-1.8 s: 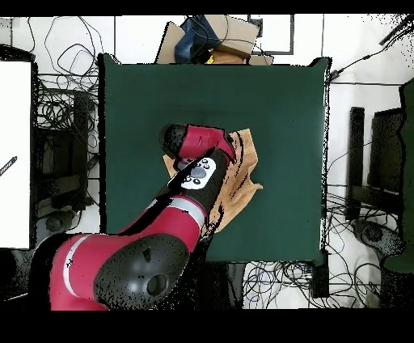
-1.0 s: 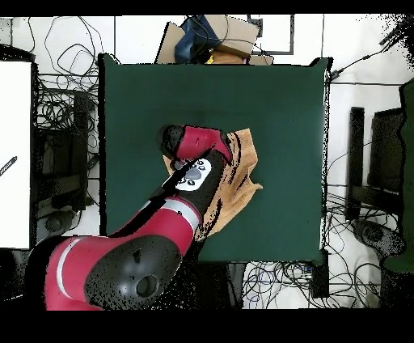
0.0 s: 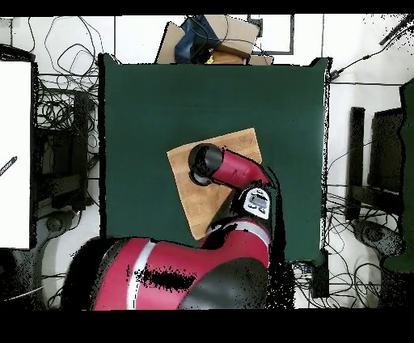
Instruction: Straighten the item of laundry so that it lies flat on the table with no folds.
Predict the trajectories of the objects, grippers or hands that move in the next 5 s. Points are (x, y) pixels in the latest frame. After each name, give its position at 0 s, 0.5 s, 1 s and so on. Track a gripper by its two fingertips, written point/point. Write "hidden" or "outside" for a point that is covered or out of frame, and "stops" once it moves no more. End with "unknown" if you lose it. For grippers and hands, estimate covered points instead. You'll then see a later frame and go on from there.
tan towel: (216, 177) (220, 177) (223, 177) (223, 177) (218, 175) (210, 171) (206, 169) stops
gripper: (213, 173)/(213, 173) (220, 174)/(220, 174) (220, 173)/(220, 173) (220, 173)/(220, 173) (215, 171)/(215, 171) (203, 165)/(203, 165) (202, 163)/(202, 163) stops

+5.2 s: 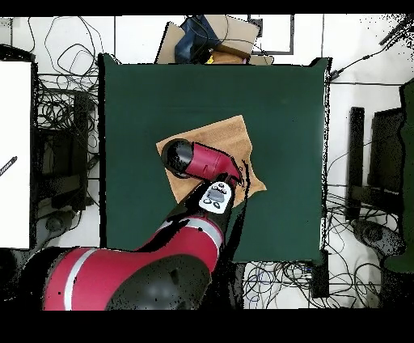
gripper: (202, 161)/(202, 161) (195, 159)/(195, 159) (193, 158)/(193, 158) (193, 158)/(193, 158) (192, 159)/(192, 159) (202, 155)/(202, 155) (212, 161)/(212, 161) (211, 163)/(211, 163) (211, 162)/(211, 162) (210, 161)/(210, 161) (208, 160)/(208, 160)

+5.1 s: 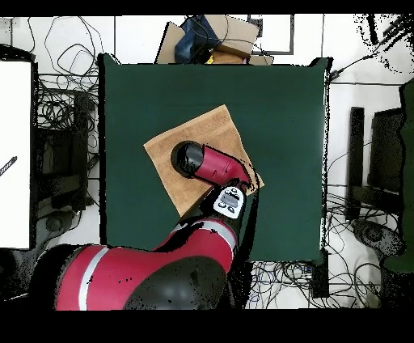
tan towel: (201, 164) (201, 164) (200, 164) (199, 162) (197, 158) (196, 156) (195, 155) (196, 155) (199, 155) (213, 158) (224, 162)
gripper: (208, 159)/(208, 159) (208, 158)/(208, 158) (207, 158)/(207, 158) (206, 156)/(206, 156) (202, 150)/(202, 150) (201, 149)/(201, 149) (201, 148)/(203, 149) (201, 148)/(203, 149) (206, 147)/(208, 149) (222, 151)/(224, 153) (235, 157)/(237, 159)

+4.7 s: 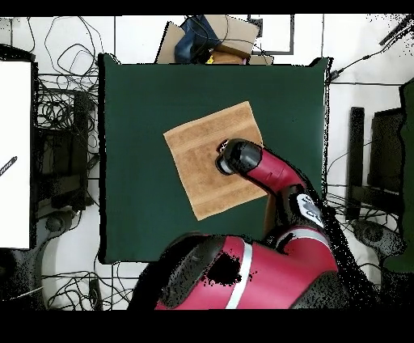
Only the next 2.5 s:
gripper: (230, 154)/(232, 156) (236, 159)/(236, 159) (237, 159)/(237, 159) (239, 159)/(239, 159) (245, 159)/(245, 159) (253, 159)/(253, 159)

